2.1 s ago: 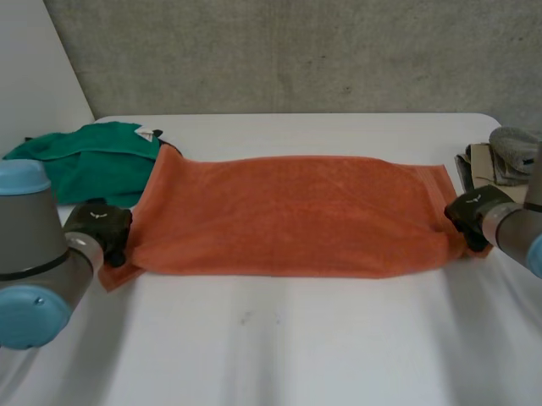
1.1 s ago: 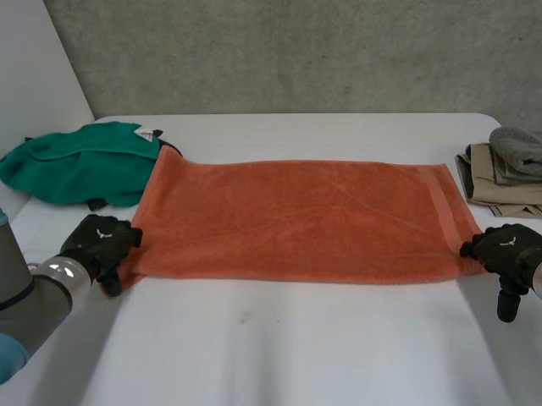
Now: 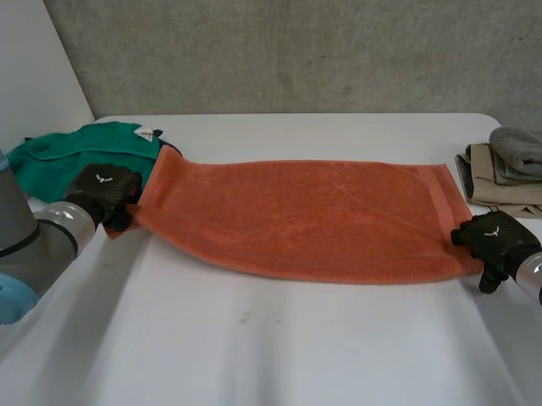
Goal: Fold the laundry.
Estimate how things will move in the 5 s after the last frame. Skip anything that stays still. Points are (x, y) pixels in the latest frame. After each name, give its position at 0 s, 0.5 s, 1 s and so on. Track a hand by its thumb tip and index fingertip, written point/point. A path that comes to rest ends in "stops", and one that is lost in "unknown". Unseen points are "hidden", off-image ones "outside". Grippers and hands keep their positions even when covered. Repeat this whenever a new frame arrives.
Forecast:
orange towel: (305, 218) (312, 222) (320, 225) (326, 228) (326, 228) (326, 228) (323, 224) (305, 201) (293, 177) (305, 172) (290, 148)
left robot hand: (122, 225)/(134, 205) (126, 229)/(139, 197) (130, 233)/(143, 190) (134, 235)/(148, 184) (133, 228)/(149, 183) (141, 226)/(155, 195) (135, 204)/(146, 184) (83, 145)/(91, 126) (58, 89)/(64, 67) (118, 105)/(124, 89) (130, 156)/(136, 138)
right robot hand: (486, 288)/(456, 238) (488, 271)/(460, 224) (490, 254)/(463, 210) (491, 242)/(466, 201) (489, 250)/(463, 208) (492, 246)/(470, 211) (503, 215)/(485, 189) (511, 189)/(495, 167) outside (500, 116)/(490, 100) (460, 162)/(449, 145)

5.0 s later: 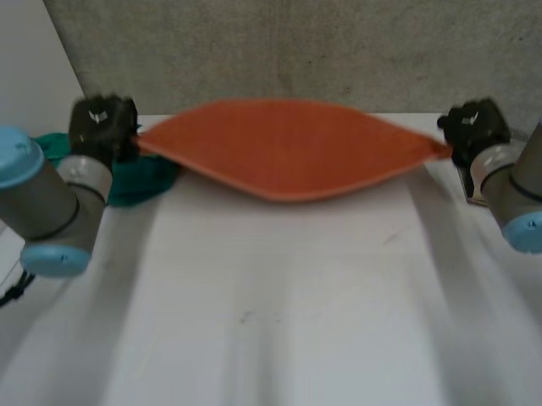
orange towel: (290, 148) (304, 195) (318, 241) (317, 239) (315, 236) (343, 243) (362, 252) (330, 250) (319, 250) (307, 252) (302, 257)
left robot hand: (130, 156)/(136, 138) (132, 191)/(140, 172) (134, 227)/(144, 206) (142, 227)/(153, 183) (150, 228)/(162, 161) (154, 229)/(169, 152) (152, 231)/(168, 150) (206, 226)/(227, 141) (227, 223)/(253, 136) (224, 206)/(244, 115) (250, 255)/(265, 178)
right robot hand: (460, 162)/(449, 145) (484, 190)/(471, 170) (509, 217)/(493, 195) (512, 231)/(496, 209) (515, 245)/(500, 224) (506, 226)/(490, 206) (423, 204)/(410, 183) (350, 258)/(331, 207) (366, 255)/(341, 203) (337, 232)/(315, 160) (337, 260)/(313, 189)

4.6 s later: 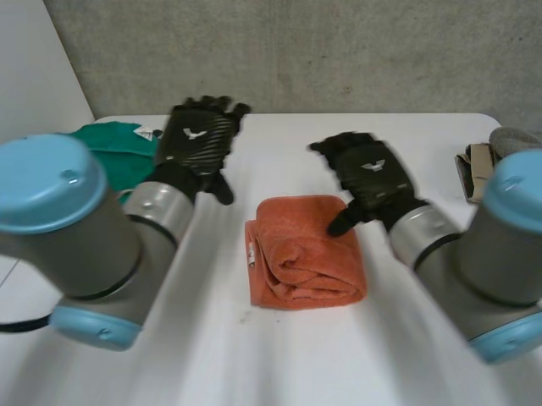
orange towel: (306, 253) (301, 258) (297, 260) (293, 258) (337, 190) (415, 76) (482, 105) (535, 130) (532, 136) (530, 143) (529, 145)
left robot hand: (227, 200)/(246, 108) (256, 269)/(270, 195) (272, 257)/(294, 178) (286, 239)/(321, 148) (301, 217)/(343, 119) (313, 173)/(358, 68) (336, 191)/(393, 83) (334, 200)/(397, 92) (233, 173)/(274, 80) (132, 146)/(151, 68) (97, 145)/(108, 101)
right robot hand: (334, 231)/(312, 147) (337, 267)/(313, 199) (339, 285)/(310, 215) (329, 301)/(302, 224) (368, 226)/(348, 163) (445, 86)/(430, 47) outside outside outside (464, 166)/(435, 82) (450, 216)/(418, 139)

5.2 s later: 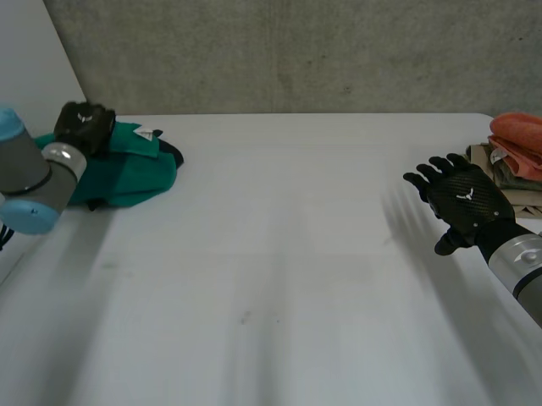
green towel: (91, 164) (91, 164) (115, 152) (228, 150) (329, 277) (329, 276) (335, 255) (355, 188) (313, 194) (277, 210) (283, 160)
left robot hand: (100, 152)/(112, 127) (89, 145)/(91, 83) (115, 138)/(123, 117) (241, 101)/(254, 59) (287, 242)/(308, 156) (207, 276)/(227, 204) (216, 273)/(237, 204) (228, 236)/(242, 189) (159, 185)/(168, 159) (150, 196)/(161, 172) (144, 174)/(154, 152)
right robot hand: (440, 250)/(406, 177) (440, 250)/(407, 177) (442, 250)/(410, 177) (453, 242)/(425, 167) (450, 260)/(425, 183) (437, 292)/(416, 227) (448, 187)/(432, 162) (452, 30)/(444, 6) (504, 83)/(492, 61) (465, 164)/(449, 146) (446, 165)/(432, 147)

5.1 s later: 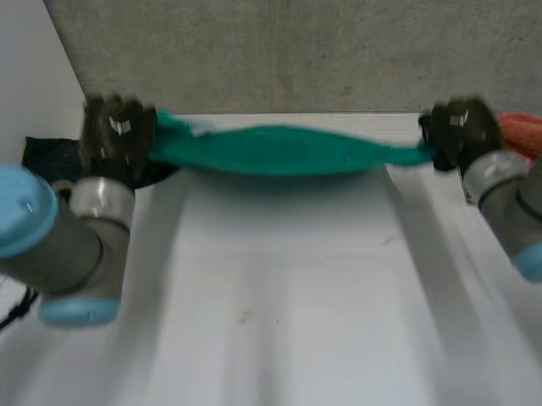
green towel: (284, 150) (284, 212) (280, 226) (281, 227) (297, 191) (297, 171) (293, 158) (293, 174) (308, 268) (305, 235) (301, 224)
left robot hand: (142, 169)/(152, 148) (154, 245)/(176, 177) (170, 258)/(206, 204) (182, 239)/(208, 214) (74, 179)/(87, 158) (72, 164)/(82, 144) (104, 163)/(113, 145) (124, 198)/(134, 180) (111, 317)/(126, 294) (148, 221)/(161, 198) (161, 194)/(173, 141)
right robot hand: (442, 165)/(429, 147) (440, 238)/(424, 219) (439, 259)/(422, 239) (440, 263)/(422, 243) (518, 192)/(503, 174) (508, 171)/(495, 154) (472, 167)/(459, 150) (458, 197)/(444, 180) (519, 309)/(496, 290) (472, 218)/(456, 199) (458, 190)/(441, 163)

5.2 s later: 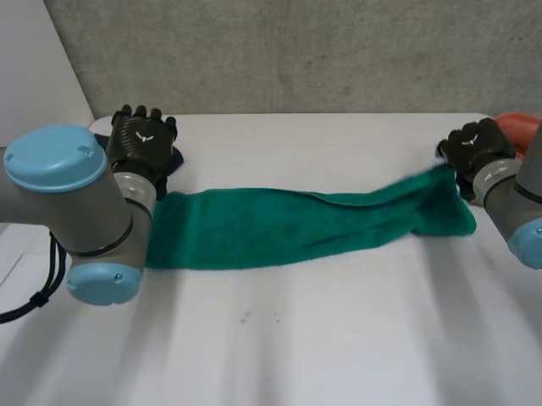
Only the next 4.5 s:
green towel: (301, 223) (301, 223) (301, 223) (301, 223) (306, 207) (338, 204) (351, 194) (338, 183) (335, 206) (316, 145)
left robot hand: (160, 196)/(172, 123) (151, 211)/(161, 142) (161, 200)/(170, 131) (167, 202)/(177, 133) (183, 191)/(196, 123) (149, 153)/(164, 91) (180, 172)/(200, 114) (244, 236)/(270, 184) (175, 236)/(197, 200) (148, 102)/(161, 84)
right robot hand: (466, 195)/(445, 161) (467, 189)/(452, 166) (450, 195)/(433, 173) (446, 189)/(430, 169) (446, 142)/(425, 118) (497, 102)/(474, 75) (505, 72)/(480, 40) (473, 77)/(444, 42) (501, 152)/(473, 124) (484, 82)/(471, 64)

